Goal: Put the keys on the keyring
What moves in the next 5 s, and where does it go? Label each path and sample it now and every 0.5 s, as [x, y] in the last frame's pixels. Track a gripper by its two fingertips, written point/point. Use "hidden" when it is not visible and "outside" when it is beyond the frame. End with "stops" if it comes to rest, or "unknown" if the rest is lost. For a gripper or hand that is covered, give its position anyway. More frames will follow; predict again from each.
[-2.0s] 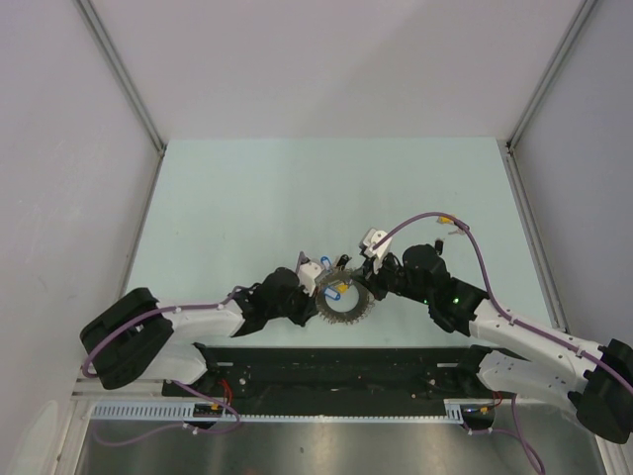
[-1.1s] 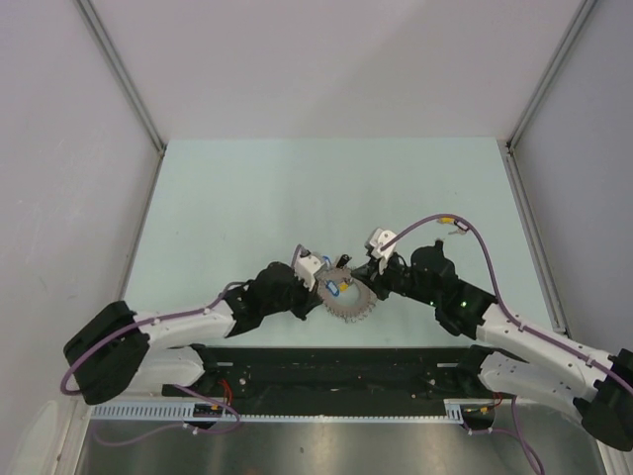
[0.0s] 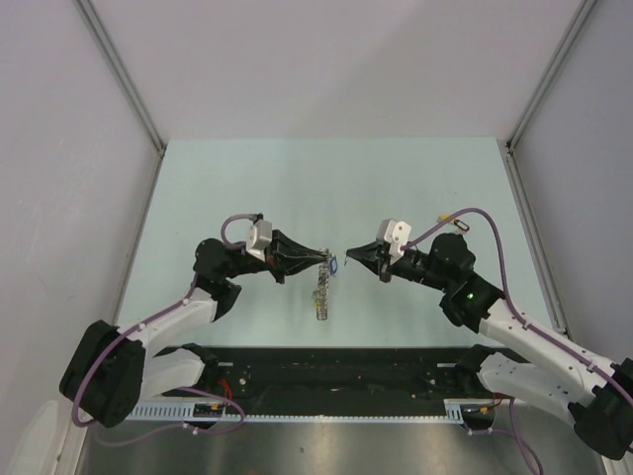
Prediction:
large metal keyring disc with small rings: [322, 285] [336, 271] [332, 281] [322, 281] [327, 274] [335, 283] [332, 283] [334, 283] [336, 284] [326, 281] [326, 281]
key with blue tag: [347, 258] [347, 256] [340, 257] [337, 256] [334, 260] stops
robot's right gripper: [347, 251]/[347, 251] [347, 250]/[347, 250] [340, 249]/[340, 249] [337, 247]/[337, 247] [334, 253]/[334, 253] stops

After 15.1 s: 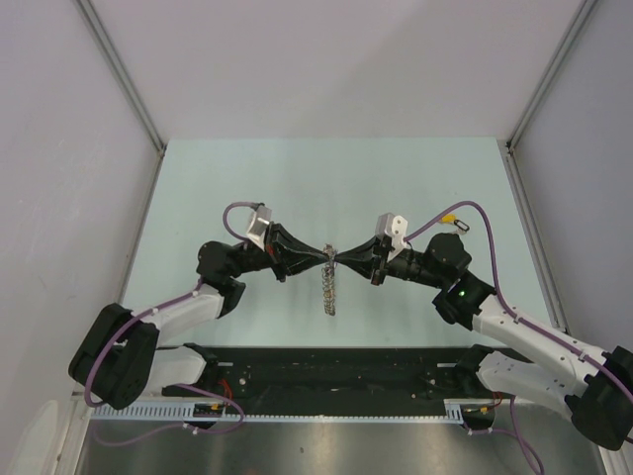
large metal keyring disc with small rings: [329, 280] [329, 280] [329, 280] [329, 280] [329, 280] [329, 280] [329, 276] [313, 268] [282, 269] [286, 268] [289, 278]
key with blue tag: [334, 262] [334, 262] [334, 262] [334, 262] [334, 262] [334, 262] [345, 260] [369, 271] [381, 293] [372, 275] [370, 271]
robot's left gripper: [328, 256]/[328, 256] [328, 256]/[328, 256] [328, 256]/[328, 256] [328, 256]/[328, 256] [328, 256]/[328, 256] [328, 257]/[328, 257] [328, 257]/[328, 257] [304, 235]/[304, 235] [276, 248]/[276, 248] [273, 251]/[273, 251] [279, 255]/[279, 255]
robot's right gripper: [335, 255]/[335, 255] [335, 255]/[335, 255] [335, 254]/[335, 254] [335, 254]/[335, 254] [335, 255]/[335, 255] [335, 255]/[335, 255] [338, 251]/[338, 251] [378, 264]/[378, 264] [385, 288]/[385, 288] [366, 263]/[366, 263] [353, 249]/[368, 240]

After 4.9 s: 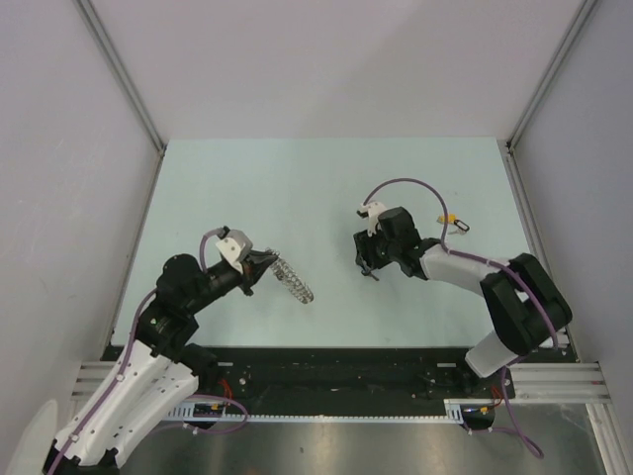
large metal keyring disc with small rings: [290, 276] [291, 282] [308, 295] [311, 297] [313, 299] stops
robot's left gripper: [277, 255]/[277, 255] [285, 262]/[285, 262] [303, 280]/[303, 280] [305, 279]/[305, 279] [306, 279]/[306, 279] [309, 281]/[309, 281] [304, 279]/[307, 283] [295, 277]/[303, 284] [307, 280]/[315, 291] [317, 277]/[324, 287] [319, 275]/[323, 281]
robot's right gripper: [357, 260]/[370, 252] [344, 251]/[357, 237] [321, 278]/[327, 265] [312, 281]/[314, 270] [310, 280]/[310, 271] [309, 279]/[309, 274] [313, 281]/[313, 281] [328, 280]/[328, 280] [329, 278]/[329, 278] [327, 281]/[327, 281] [326, 282]/[326, 282]

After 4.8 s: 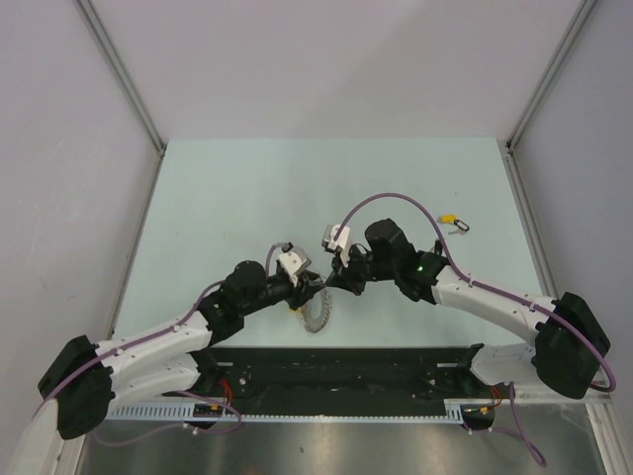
robot's left gripper: [319, 276]/[325, 284] [321, 275]/[325, 280] [324, 279]/[324, 279] [323, 279]/[323, 279] [321, 279]/[321, 279] [321, 279]/[321, 279] [321, 279]/[321, 279] [320, 280]/[320, 280] [306, 271]/[319, 281] [305, 271]/[319, 285] [316, 275]/[326, 284]
robot's right gripper: [326, 282]/[326, 282] [326, 282]/[326, 282] [326, 282]/[326, 282] [323, 273]/[332, 260] [328, 282]/[340, 271] [324, 275]/[333, 266] [322, 276]/[329, 270] stops

